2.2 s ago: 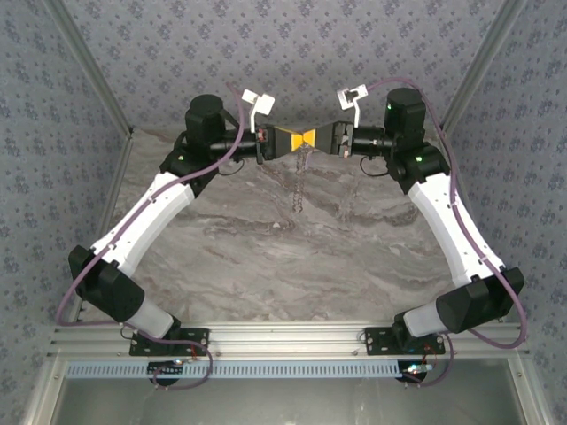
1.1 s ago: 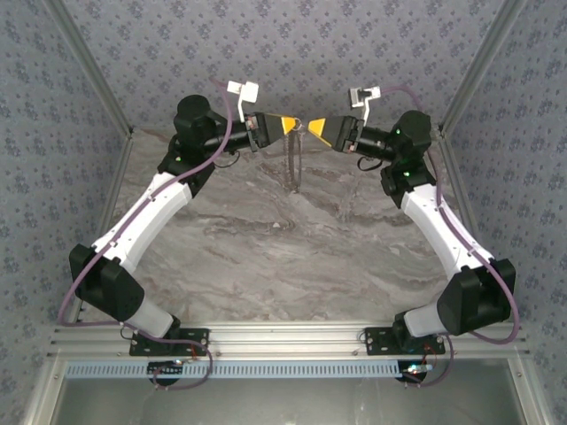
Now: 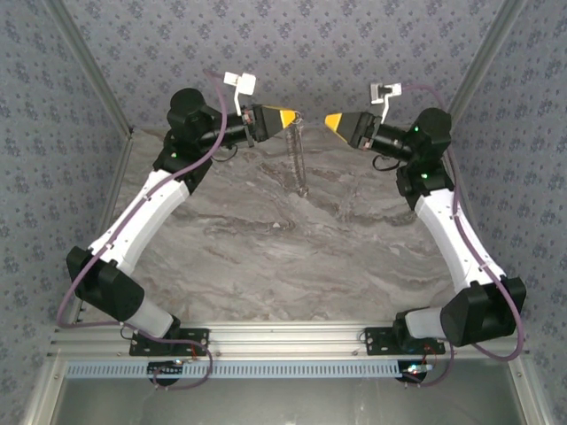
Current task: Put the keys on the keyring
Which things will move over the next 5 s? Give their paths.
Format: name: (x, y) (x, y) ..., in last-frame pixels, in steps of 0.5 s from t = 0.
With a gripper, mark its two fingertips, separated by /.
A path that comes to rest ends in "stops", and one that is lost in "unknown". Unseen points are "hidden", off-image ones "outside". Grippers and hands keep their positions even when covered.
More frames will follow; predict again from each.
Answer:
metal keyring plate with small rings: (297, 159) (303, 153) (303, 158) (298, 162) (294, 166) (296, 165) (295, 167) (296, 176) (298, 190) (291, 192) (302, 179)
key with purple tag: (299, 135) (301, 136) (305, 139) (304, 143) (305, 145) (305, 144) (305, 146) (307, 158) (310, 175) (304, 175) (306, 165)
robot's left gripper: (293, 114)/(293, 114) (297, 118)/(297, 118) (298, 120)/(298, 120) (298, 121)/(298, 121) (300, 122)/(300, 122) (300, 121)/(300, 121) (300, 122)/(300, 122) (288, 115)/(293, 120) (282, 127)/(283, 129) (293, 145)/(294, 148) (300, 150)/(301, 153)
robot's right gripper: (326, 119)/(327, 121) (313, 102)/(313, 103) (303, 108)/(303, 108) (304, 116)/(304, 117) (306, 117)/(306, 118) (307, 117)/(307, 118) (304, 122)/(304, 122) (309, 132)/(309, 132) (308, 154)/(308, 153) (303, 154)/(304, 154) (302, 142)/(302, 142)

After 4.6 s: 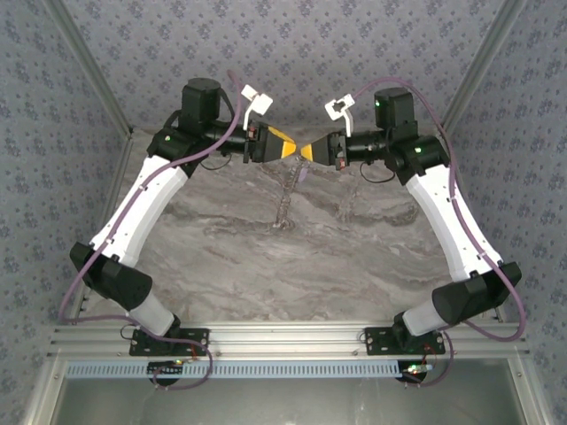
metal keyring plate with small rings: (289, 192) (303, 178) (292, 190) (290, 188) (298, 180) (305, 172) (304, 158) (297, 155) (291, 148) (292, 148) (299, 147)
key with purple tag: (303, 174) (306, 164) (304, 165) (303, 166) (305, 164) (310, 154) (308, 140) (301, 130) stops
robot's left gripper: (293, 145)/(295, 148) (300, 150)/(301, 153) (284, 135)/(286, 138) (297, 143)/(298, 147) (301, 146)/(301, 147) (303, 138)/(303, 138) (301, 120)/(301, 120) (298, 114)/(298, 114) (294, 111)/(294, 111) stops
robot's right gripper: (303, 152)/(303, 152) (302, 141)/(302, 141) (305, 144)/(305, 143) (302, 143)/(302, 143) (302, 143)/(302, 143) (339, 120)/(340, 122) (322, 124)/(323, 125) (307, 126)/(307, 126) (290, 135)/(290, 135) (317, 123)/(321, 124) (309, 113)/(313, 114)

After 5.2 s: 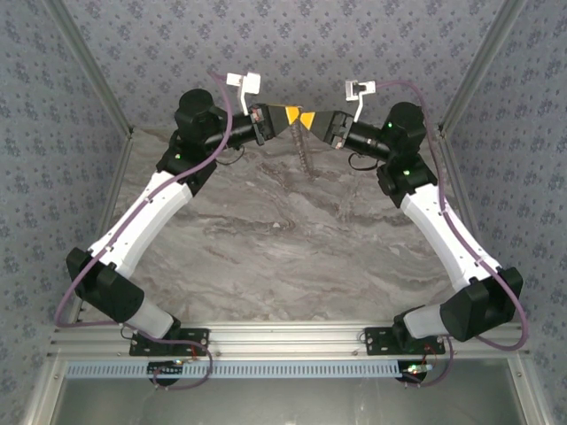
metal keyring plate with small rings: (301, 146) (302, 148) (299, 147) (294, 144) (289, 141) (302, 151) (308, 137) (308, 142) (294, 141) stops
key with purple tag: (301, 127) (302, 125) (300, 123) (297, 121) (294, 120) (299, 125) (304, 121) (305, 119) stops
robot's left gripper: (296, 110)/(296, 110) (297, 113)/(297, 113) (293, 108)/(293, 108) (293, 108)/(293, 108) (291, 105)/(291, 105) (293, 104)/(293, 104) (302, 98)/(302, 98) (301, 93)/(301, 93) stops
robot's right gripper: (302, 117)/(303, 117) (304, 123)/(305, 123) (300, 132)/(300, 132) (296, 132)/(297, 132) (286, 131)/(287, 131) (331, 125)/(340, 125) (340, 91)/(342, 92) (320, 92)/(321, 92) (315, 92)/(316, 92) (310, 93)/(311, 93) (305, 95)/(306, 95)

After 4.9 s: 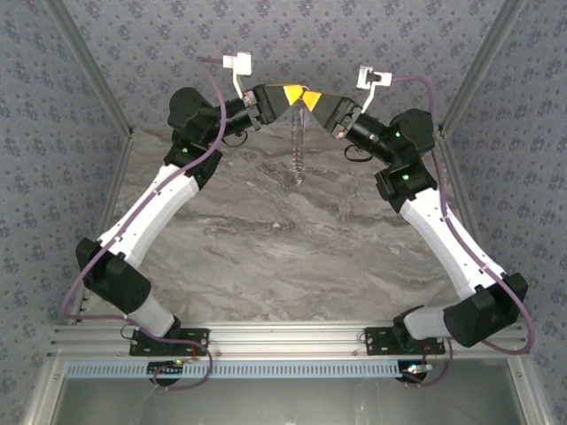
metal keyring plate with small rings: (298, 143) (299, 137) (312, 142) (298, 175) (297, 182) (295, 182) (291, 182) (294, 176) (294, 177) (300, 174) (296, 168)
key with purple tag: (305, 115) (303, 115) (319, 123) (308, 155) (301, 164) (300, 162) (298, 163) (296, 162) (298, 158) (303, 151) (301, 143)
robot's left gripper: (300, 89)/(300, 89) (300, 89)/(300, 89) (280, 94)/(285, 98) (283, 114)/(284, 119) (292, 133)/(294, 137) (297, 140)/(299, 144) (298, 141)/(300, 146) (292, 132)/(295, 137) (300, 138)/(300, 138) (300, 132)/(300, 132) (301, 119)/(301, 119)
robot's right gripper: (305, 95)/(306, 95) (309, 94)/(309, 94) (323, 101)/(324, 101) (312, 140)/(312, 140) (306, 147)/(306, 147) (304, 143)/(304, 143) (304, 143)/(304, 143) (303, 140)/(304, 140) (303, 138)/(303, 138) (333, 120)/(336, 119) (332, 126)/(338, 124)

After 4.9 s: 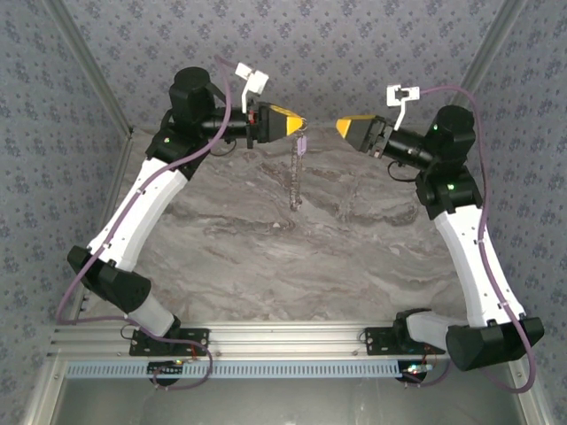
metal keyring plate with small rings: (296, 171) (297, 155) (297, 156) (297, 157) (296, 155) (294, 154) (292, 156) (293, 156) (300, 152) (305, 165) (293, 163)
key with purple tag: (301, 144) (301, 140) (304, 139) (306, 137) (308, 134) (310, 128) (308, 131) (304, 138) (308, 134) (312, 123) (312, 132)
robot's right gripper: (338, 123)/(343, 121) (309, 141)/(315, 136) (296, 140)/(303, 135) (299, 138)/(299, 138) (309, 136)/(309, 136) (311, 128)/(311, 128) (310, 125)/(311, 125) (299, 142)/(299, 142) (311, 132)/(311, 132) (311, 123)/(311, 123) (312, 128)/(313, 128)

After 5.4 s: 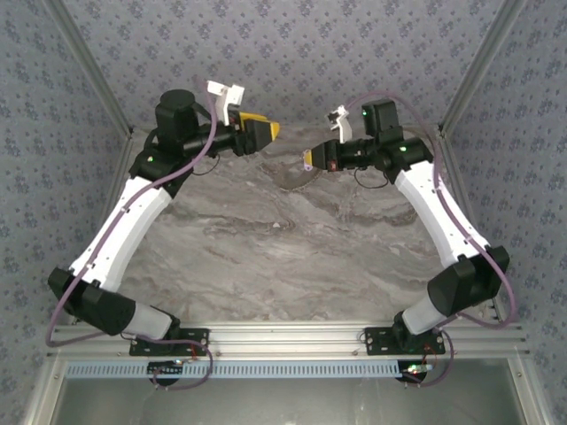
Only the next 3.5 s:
metal keyring plate with small rings: (291, 170) (283, 172) (280, 186) (272, 216) (272, 221) stops
key with purple tag: (307, 160) (292, 157) (284, 194) (276, 240) (268, 257) stops
robot's left gripper: (266, 121)/(277, 126) (237, 129)/(251, 129) (235, 137)/(249, 136) (231, 152)/(245, 150) (221, 161)/(240, 157) (165, 179)/(199, 177) (150, 218)/(181, 212) (161, 205)/(190, 202)
robot's right gripper: (307, 159)/(307, 159) (292, 155)/(292, 156) (285, 201)/(285, 202) (274, 239)/(277, 239) (284, 218)/(305, 219) (378, 181)/(409, 190) (388, 208)/(419, 215) (380, 203)/(410, 206)

